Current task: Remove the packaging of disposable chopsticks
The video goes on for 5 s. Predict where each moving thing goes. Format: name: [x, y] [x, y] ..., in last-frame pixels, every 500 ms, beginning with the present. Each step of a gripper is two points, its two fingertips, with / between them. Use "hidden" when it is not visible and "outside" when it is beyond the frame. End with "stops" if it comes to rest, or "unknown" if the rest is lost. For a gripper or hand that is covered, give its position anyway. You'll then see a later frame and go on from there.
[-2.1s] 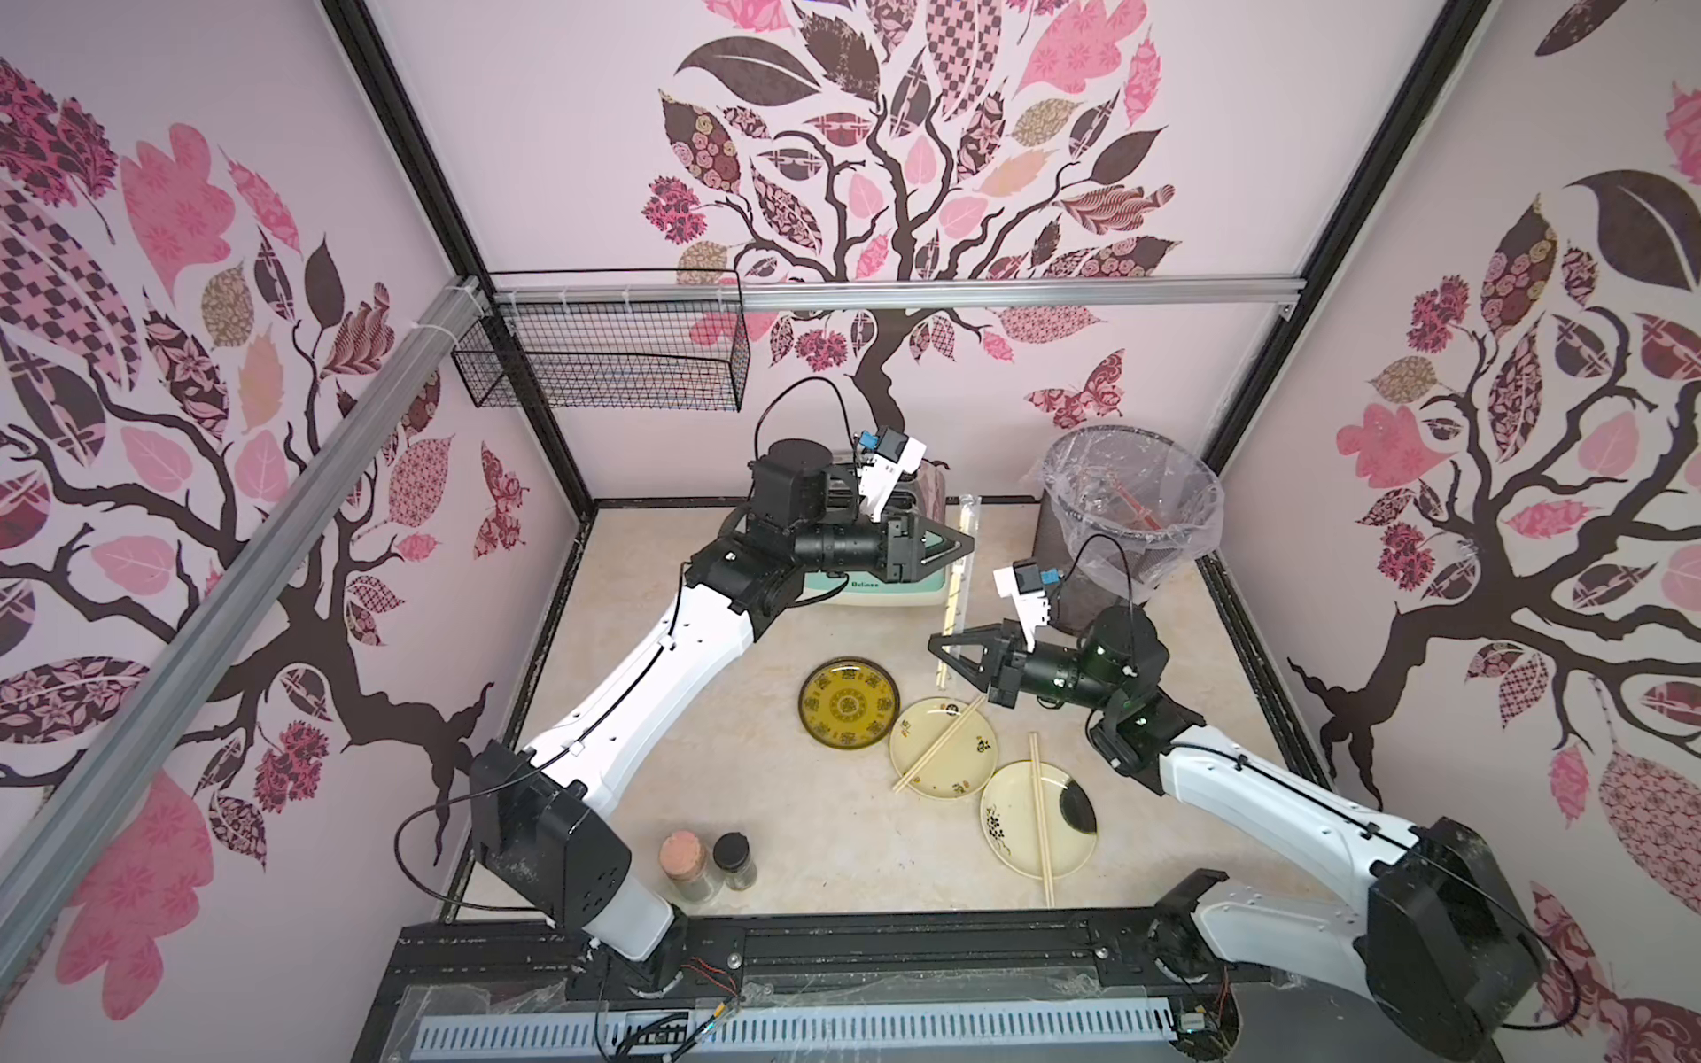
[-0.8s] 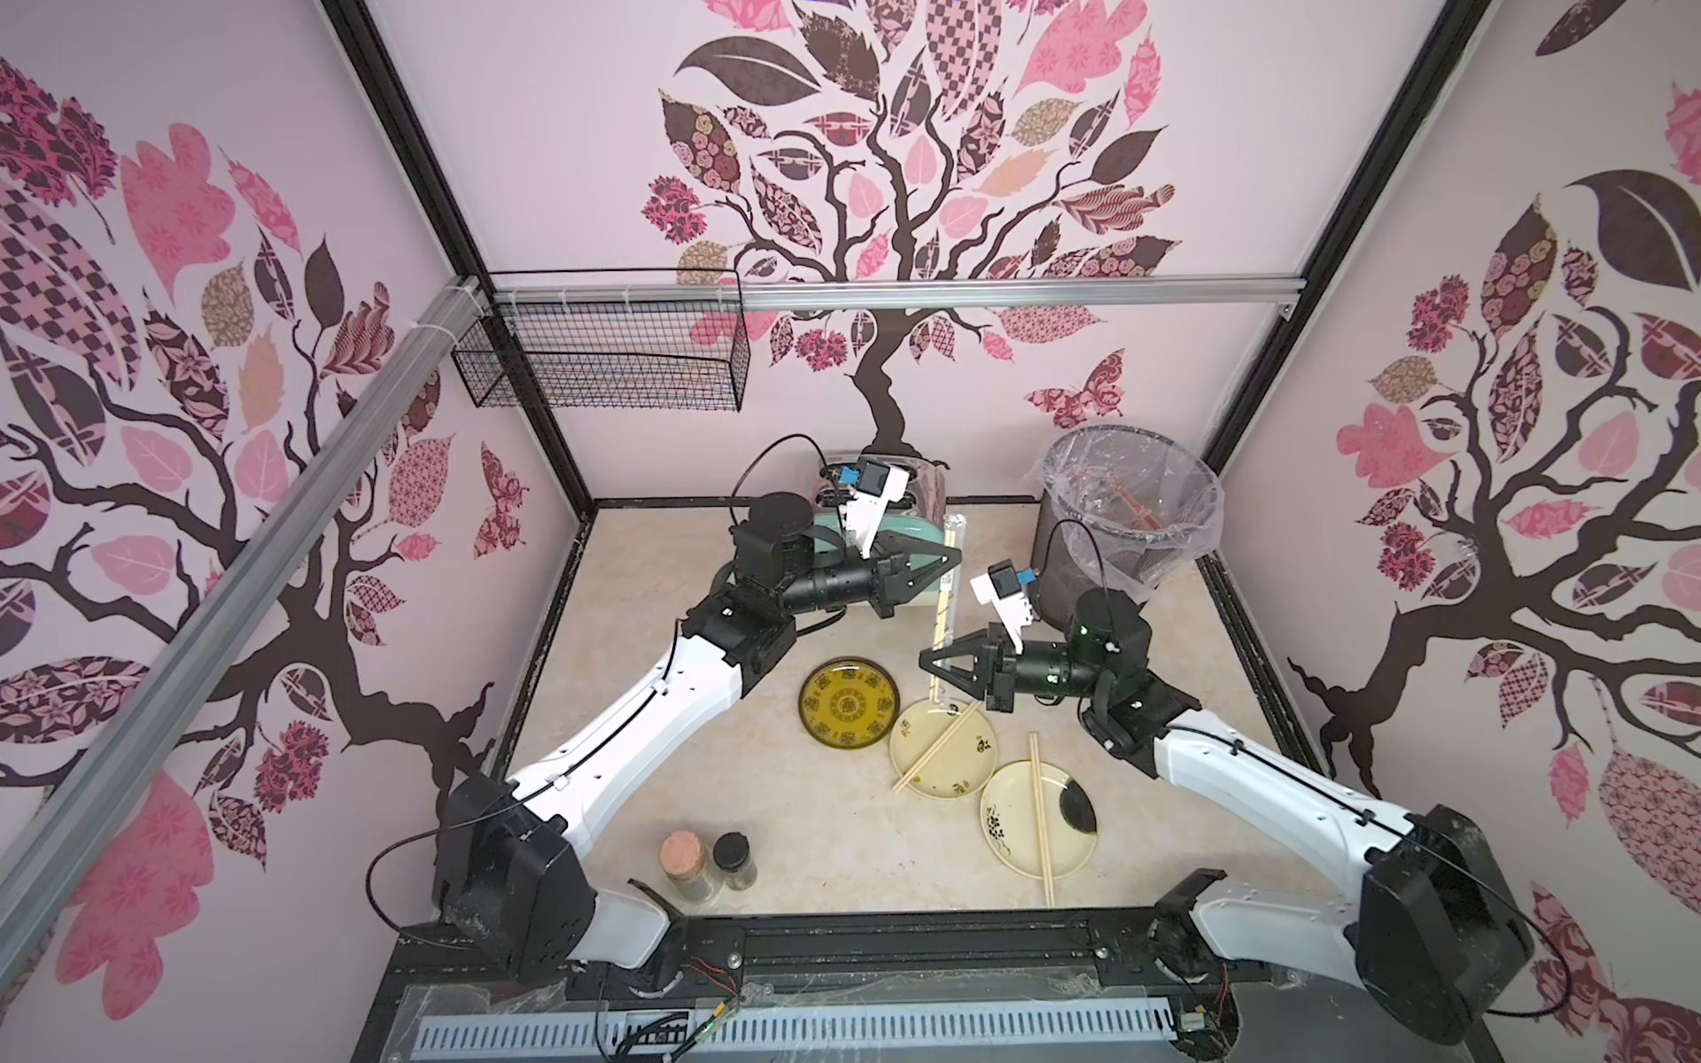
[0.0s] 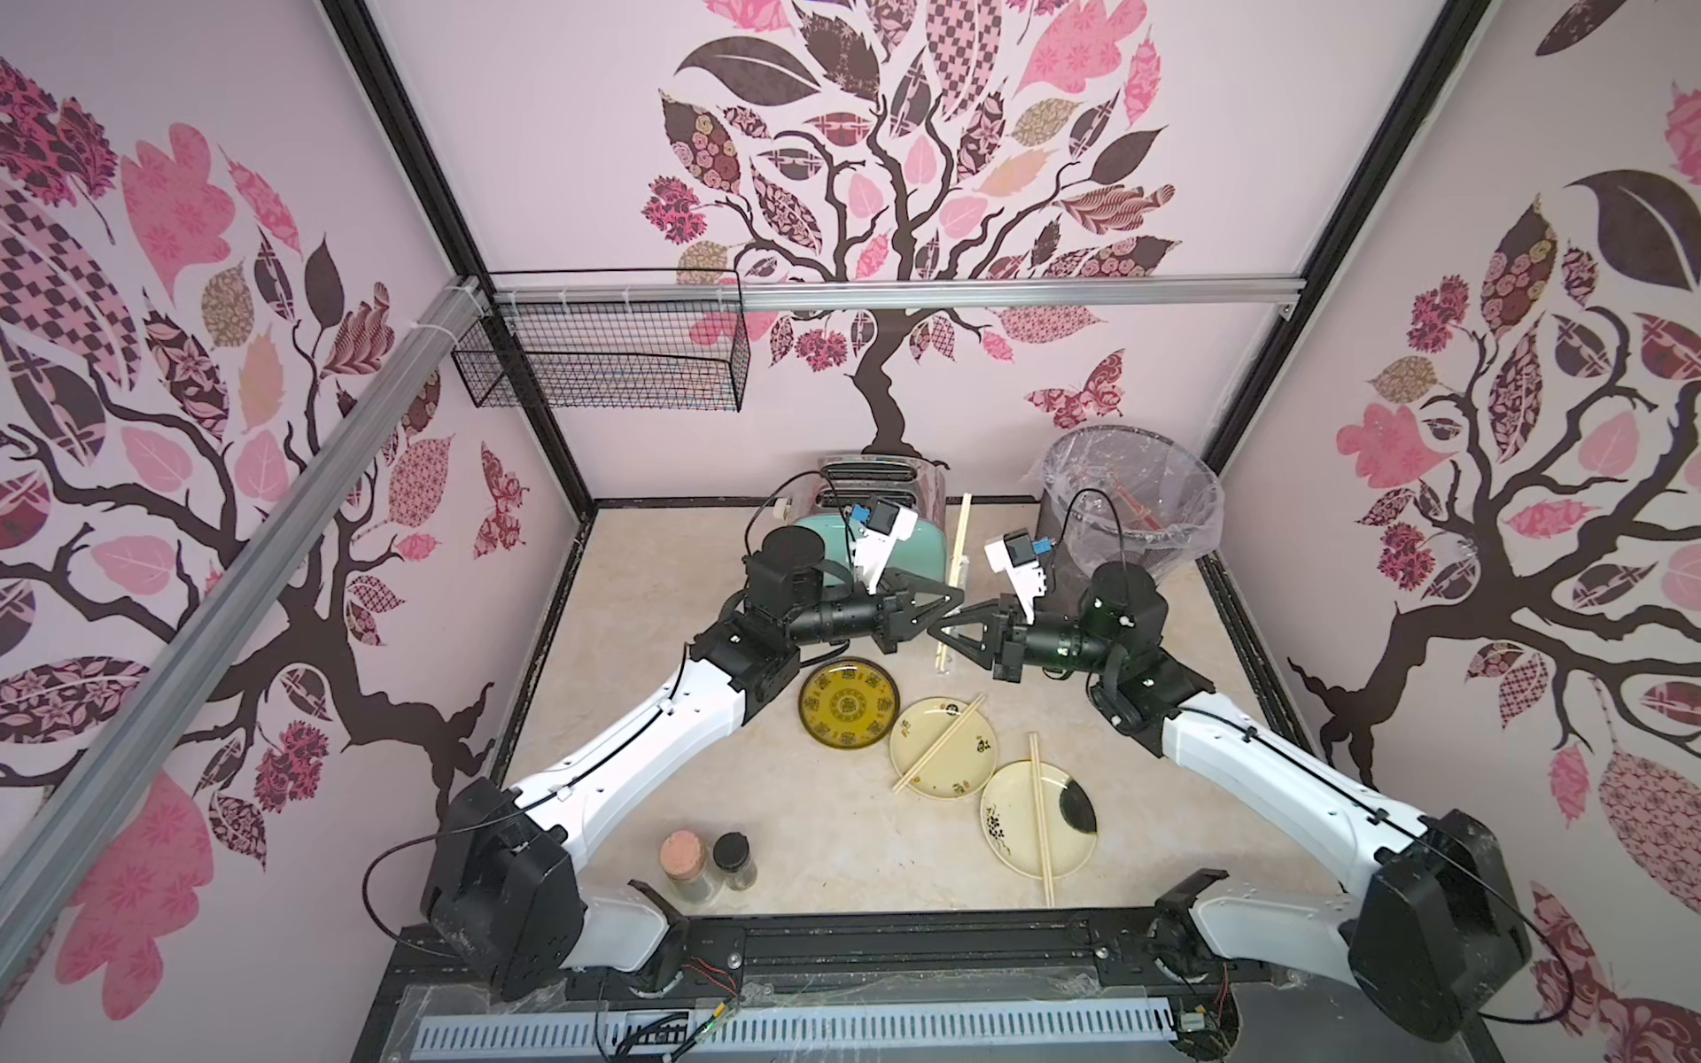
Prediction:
robot's left gripper: [962, 603]/[964, 605] [951, 597]/[962, 606] [949, 553]/[966, 566] [967, 541]/[974, 546] [956, 580]/[959, 583] [945, 607]/[949, 610] [934, 595]/[946, 603] [936, 532]/[953, 547] [950, 536]/[964, 546] [961, 531]/[971, 537] [965, 531]/[966, 532]

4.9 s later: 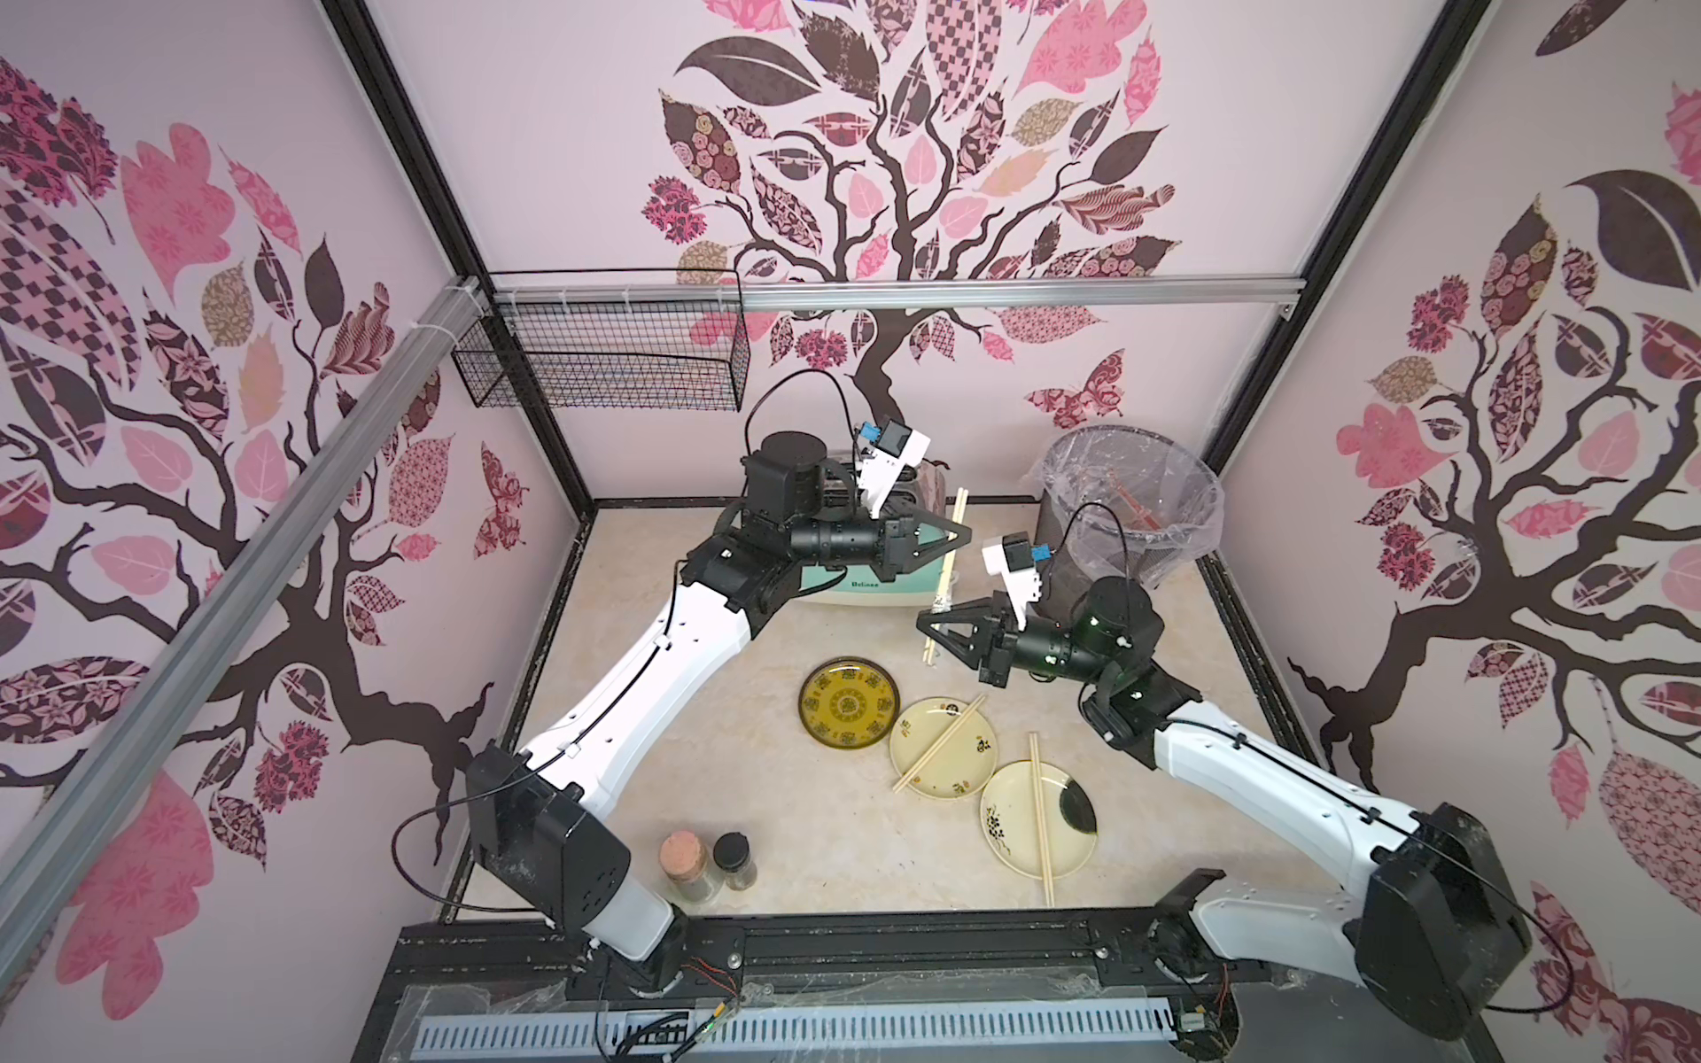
clear plastic chopstick wrapper: [938, 614] [928, 587] [925, 601] [925, 619] [924, 618] [923, 617] [924, 634] [923, 631] [922, 630] [925, 659] [923, 657]
robot's left gripper: [967, 533]/[967, 534] [944, 506]/[945, 506] stops
robot's right gripper: [918, 621]/[918, 619] [917, 634]/[919, 629] [919, 656]/[919, 655] [919, 685]/[919, 684] [922, 660]/[927, 649] [917, 656]/[917, 655] [921, 692]/[921, 692] [919, 664]/[926, 649] [917, 664]/[918, 663] [924, 691]/[925, 690] [916, 678]/[922, 664]

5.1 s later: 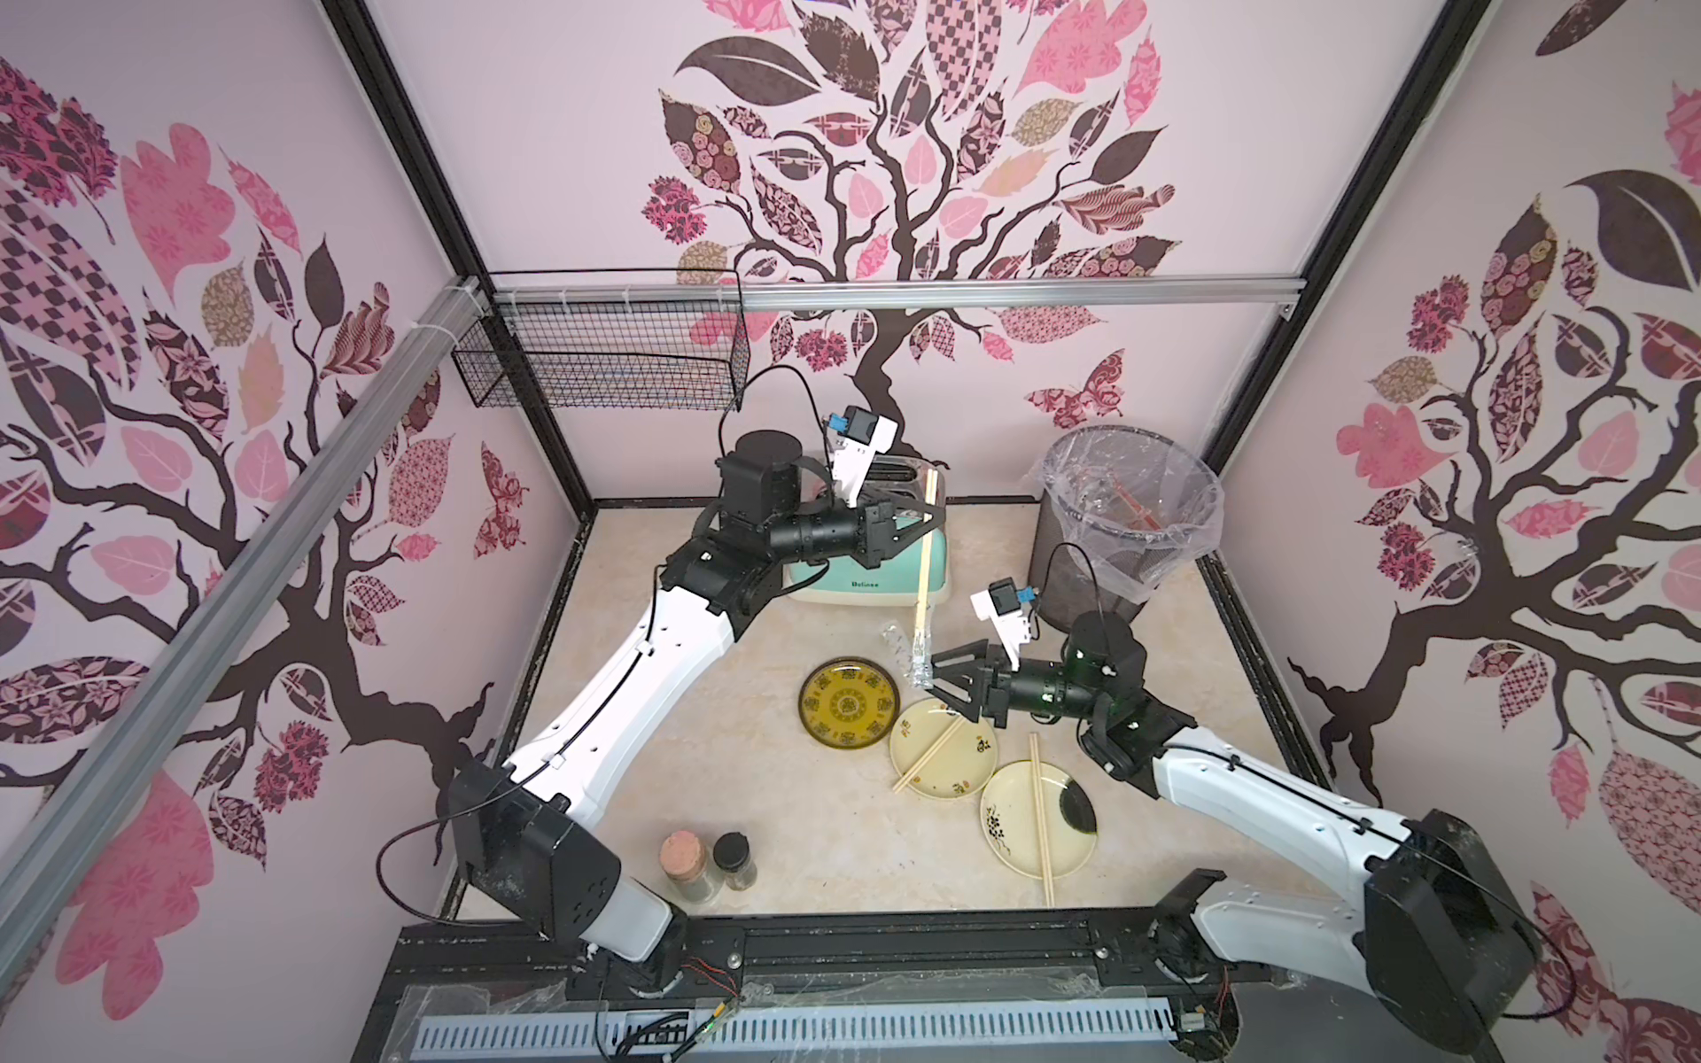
wooden disposable chopsticks: [925, 558] [925, 558] [925, 558] [925, 558] [925, 558] [924, 561] [920, 570] [906, 593] [886, 613] [873, 611] [871, 612]
clear plastic chopstick wrapper: [922, 656] [920, 661] [920, 662] [913, 666] [913, 670] [935, 656] [973, 617] [1024, 526] [1078, 422] [1106, 388] hidden
robot's left gripper: [941, 514]/[942, 515] [941, 514]/[942, 515] [941, 514]/[942, 515] [941, 514]/[942, 515] [941, 514]/[942, 515] [939, 513]/[940, 513] [936, 523]/[937, 524] [928, 554]/[929, 554] [898, 571]/[899, 571] stops
robot's right gripper: [916, 679]/[922, 665] [929, 687]/[941, 671] [928, 685]/[936, 667] [912, 670]/[915, 665] [913, 665]/[913, 665] [922, 691]/[922, 691] [966, 651]/[967, 651] [1005, 576]/[1006, 576] [1074, 437]/[1075, 437] [1121, 421]/[1122, 421] [1107, 486]/[1108, 486]

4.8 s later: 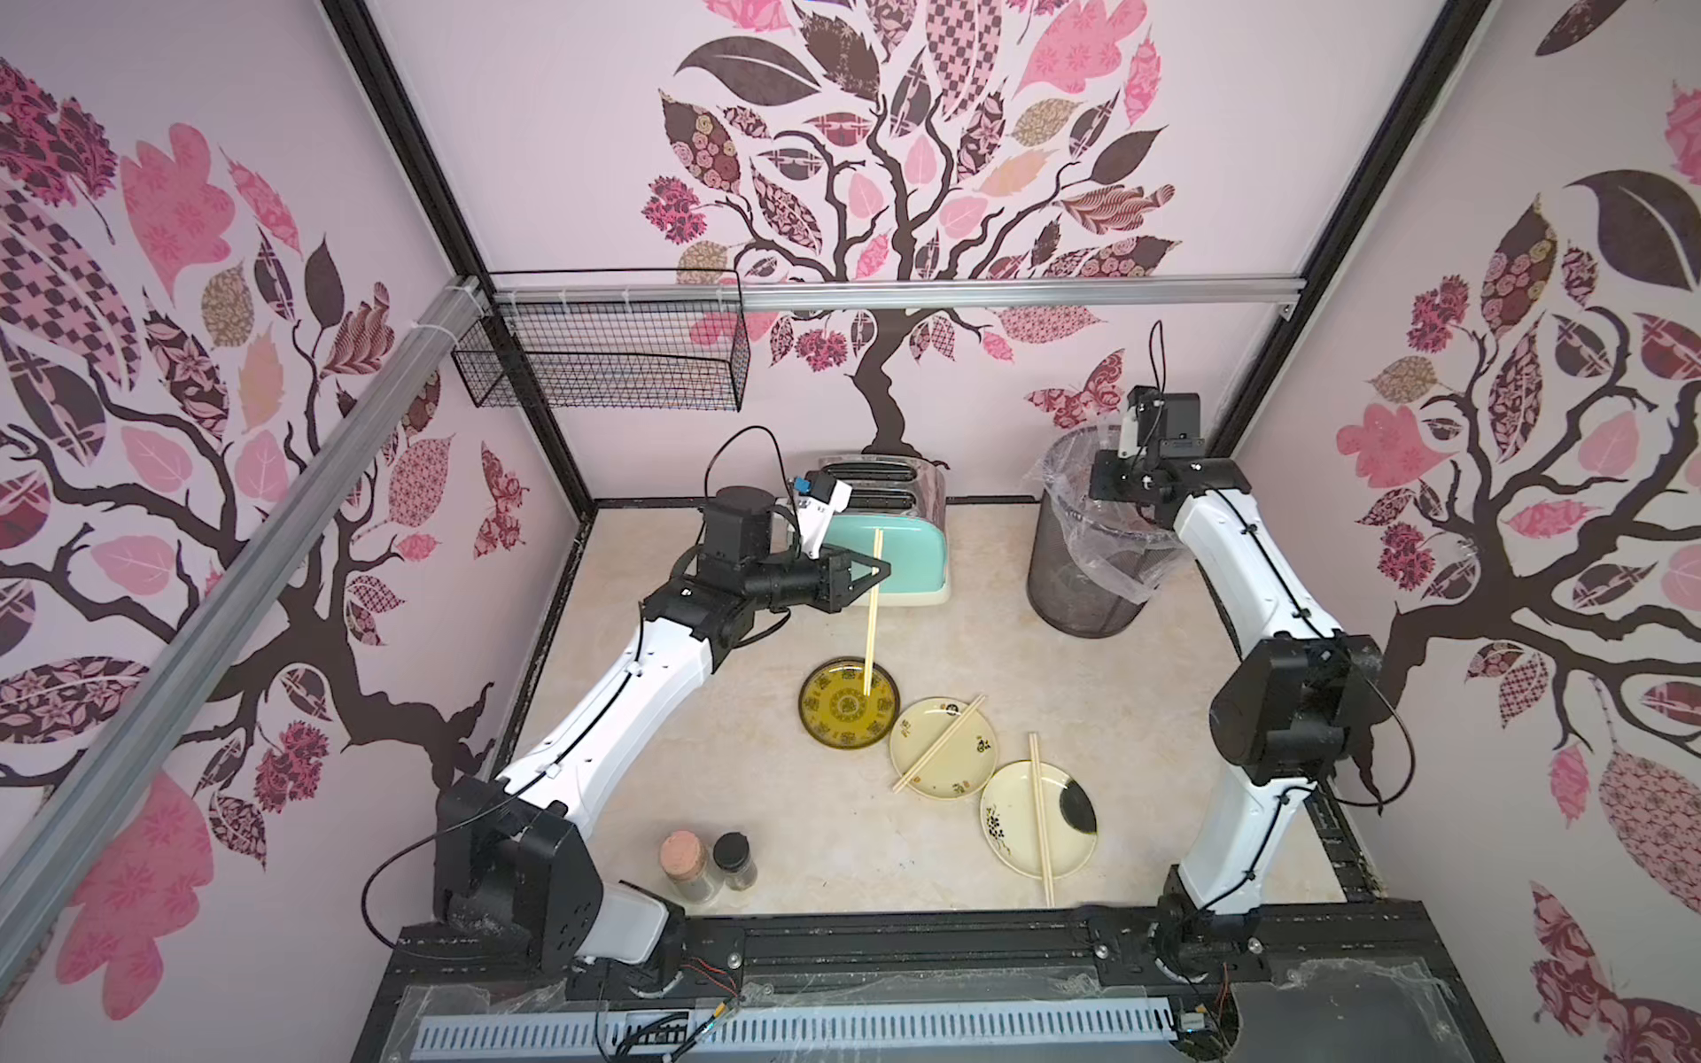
wooden disposable chopsticks: [872, 611] [870, 613] [868, 614] [866, 614] [866, 614] [866, 614] [866, 614] [860, 633] [853, 655] [848, 688] [845, 708]
robot's left gripper: [887, 569]/[888, 570] [885, 571]/[886, 571] [882, 571]/[883, 571] [881, 571]/[882, 571] [881, 572]/[882, 572] [881, 572]/[882, 572] [881, 572]/[882, 572] [882, 575]/[883, 576] [868, 622]/[870, 623] [860, 675]/[862, 676] [861, 679]/[862, 679]
robot's right gripper: [1110, 471]/[1111, 471] [1101, 497]/[1102, 497] [1093, 531]/[1093, 531] [1082, 546]/[1094, 547] [1089, 501]/[1123, 504] [1104, 467]/[1145, 471] [1119, 470]/[1160, 477] [959, 657]/[987, 639] [942, 712]/[964, 689] [928, 732]/[949, 710] [923, 730]/[946, 708]

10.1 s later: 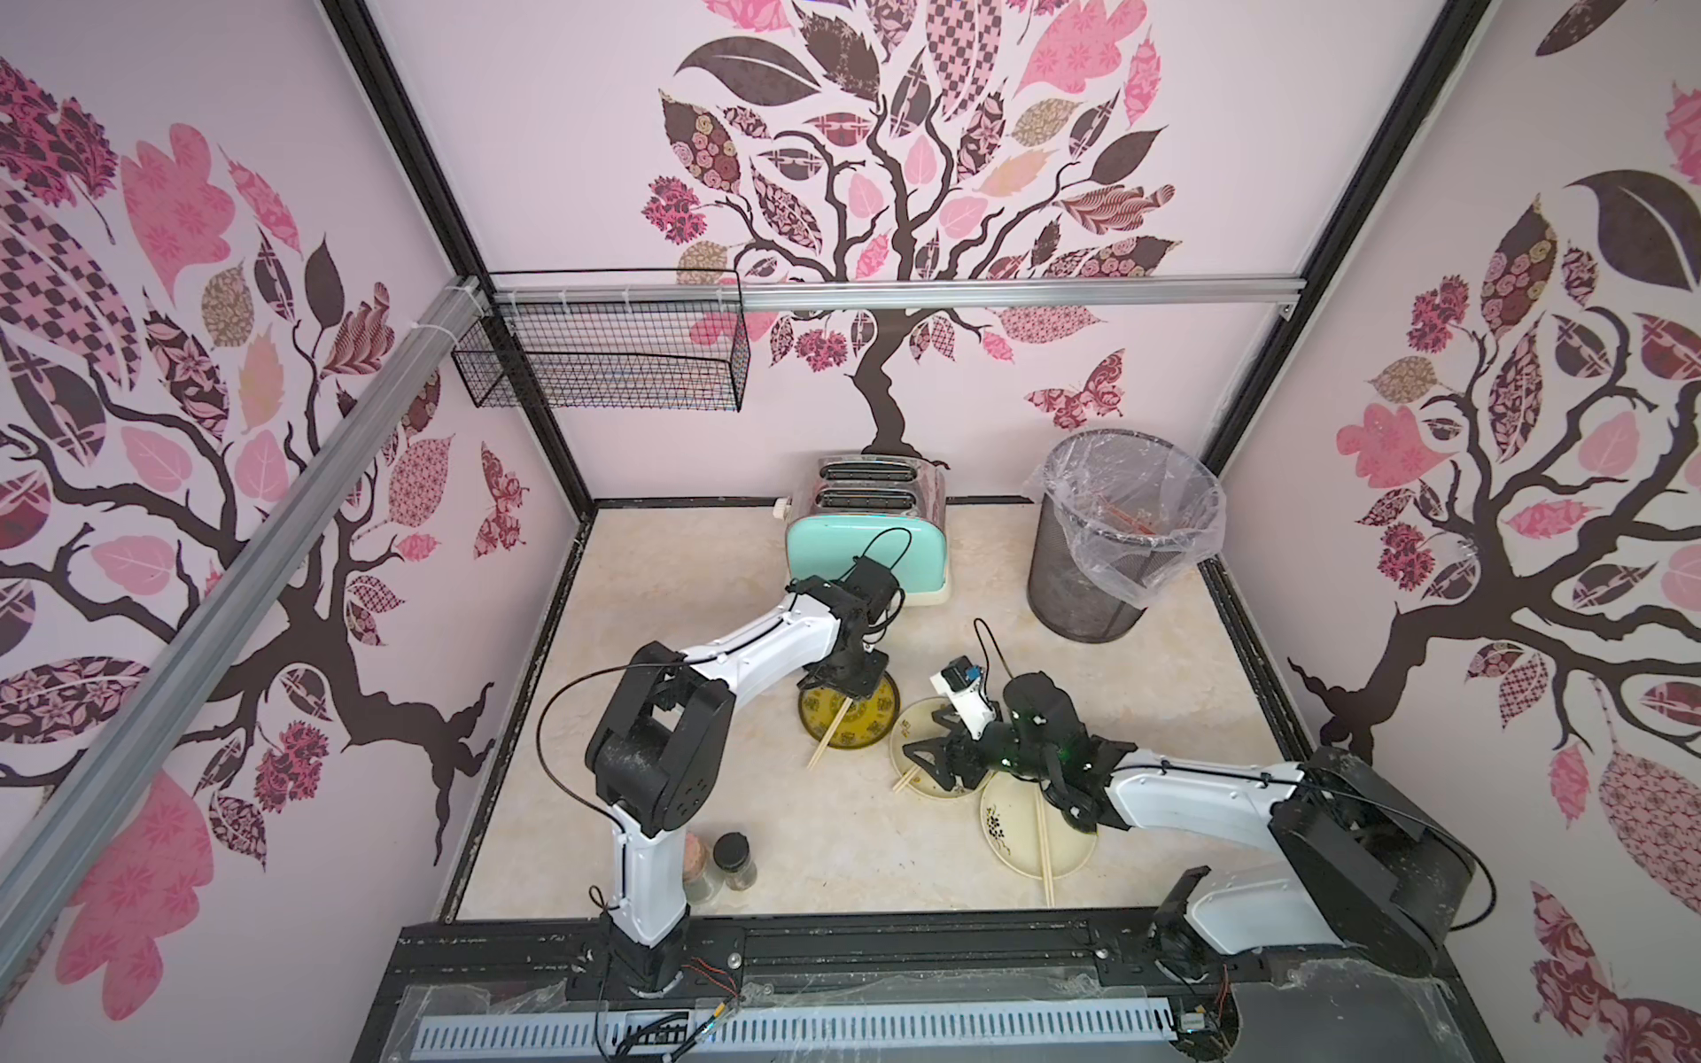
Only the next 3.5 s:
robot's left gripper: [846, 682]/[860, 688] [842, 666]/[858, 673] [848, 645]/[866, 650] [823, 634]/[841, 635] [727, 615]/[753, 611] [655, 657]/[719, 649] [648, 643]/[710, 636] [650, 642]/[712, 636]
robot's right gripper: [904, 751]/[931, 719] [915, 733]/[947, 701] [1048, 635]/[1104, 640] [1121, 641]/[1186, 661] [1104, 640]/[1166, 656] stops

